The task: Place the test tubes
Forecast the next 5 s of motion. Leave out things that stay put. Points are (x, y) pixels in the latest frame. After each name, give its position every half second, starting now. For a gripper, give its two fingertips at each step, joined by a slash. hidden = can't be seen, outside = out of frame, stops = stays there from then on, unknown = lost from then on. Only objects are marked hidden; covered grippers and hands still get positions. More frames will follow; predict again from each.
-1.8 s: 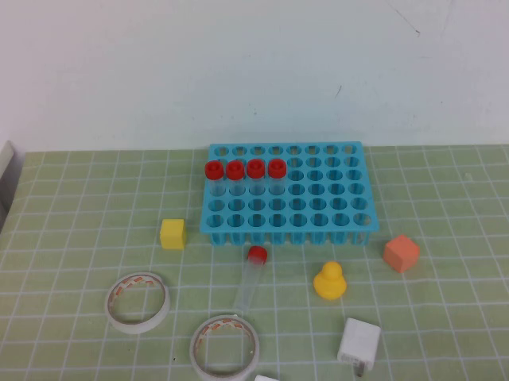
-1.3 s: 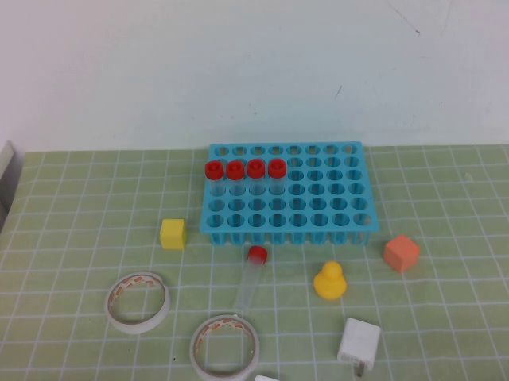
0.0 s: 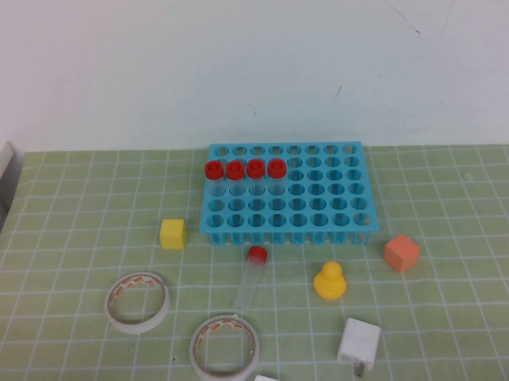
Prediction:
right gripper: outside outside outside outside outside outside (337, 246)/(335, 236) (248, 284)/(242, 274) (235, 290)/(230, 271) (241, 296)/(244, 273) (244, 302)/(256, 278)

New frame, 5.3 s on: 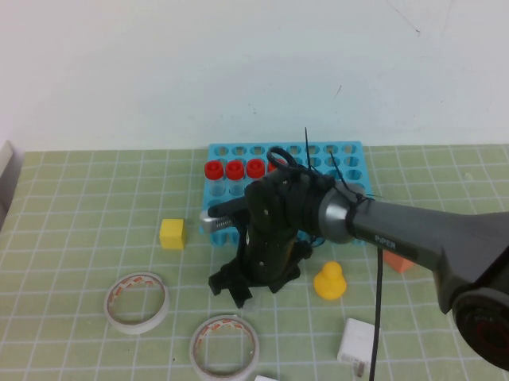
clear test tube with red cap: (250, 279) (257, 279) (263, 284) (251, 217) (267, 121) (316, 197) (330, 212) (317, 193) (299, 201) (282, 213) (265, 234)
left gripper: outside outside outside outside outside outside outside (83, 177)/(92, 188) (155, 182)/(166, 194) (217, 189)/(230, 202) (243, 202)/(299, 224)
right gripper: (242, 304)/(259, 282) (256, 298)/(269, 292) (269, 297)/(278, 289) (261, 234)/(270, 223) (283, 154)/(295, 135) (323, 242)/(349, 218) (328, 257)/(353, 235) (314, 240)/(340, 215) (296, 249)/(321, 219) (280, 261)/(304, 232) (268, 280)/(291, 252)

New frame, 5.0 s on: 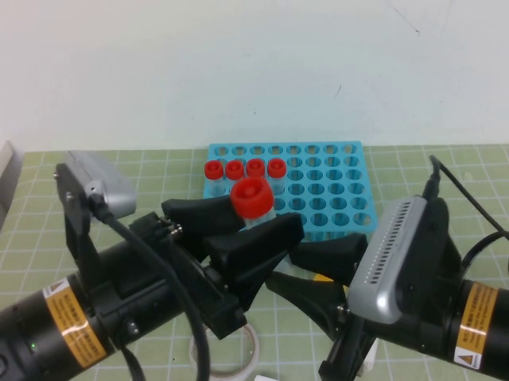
clear test tube with red cap: (265, 234) (259, 239) (263, 245) (263, 246) (261, 249) (257, 247) (248, 246) (245, 247) (242, 244) (229, 230) (231, 211)
left gripper: (243, 202)/(299, 224) (254, 189)/(297, 213) (263, 195)/(292, 217) (265, 193)/(294, 216) (267, 195)/(296, 220) (265, 196)/(294, 222) (256, 195)/(285, 222) (253, 197)/(282, 222) (250, 193)/(279, 218) (233, 178)/(263, 199) (231, 163)/(263, 184)
right gripper: (268, 280)/(291, 252) (262, 286)/(283, 257) (260, 290)/(283, 260) (265, 299)/(293, 261) (314, 292)/(343, 248) (468, 206)/(485, 181) outside outside outside outside outside

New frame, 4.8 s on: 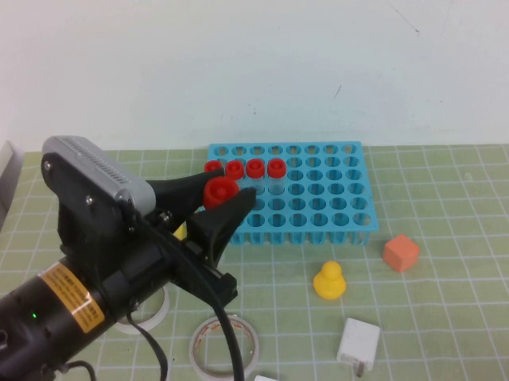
clear test tube with red cap: (221, 223) (245, 194) (313, 157) (306, 140) (299, 140) (299, 153) (301, 157) (301, 157) (301, 158) (300, 162) (299, 169)
left gripper: (223, 173)/(254, 194) (244, 148)/(278, 167) (313, 119)/(343, 132) (301, 111)/(330, 115) (289, 114)/(318, 116) (289, 129)/(317, 130) (293, 133)/(320, 135) (294, 132)/(320, 134) (295, 133)/(320, 136) (292, 139)/(319, 142) (289, 141)/(320, 144)

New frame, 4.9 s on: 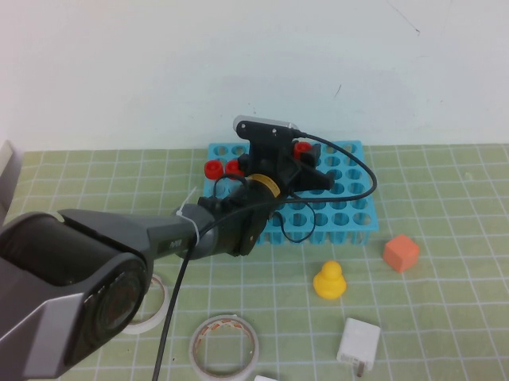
clear test tube with red cap: (299, 167) (297, 179) stops
left gripper: (291, 144)/(318, 148) (278, 127)/(326, 131) outside outside outside outside outside outside outside outside outside

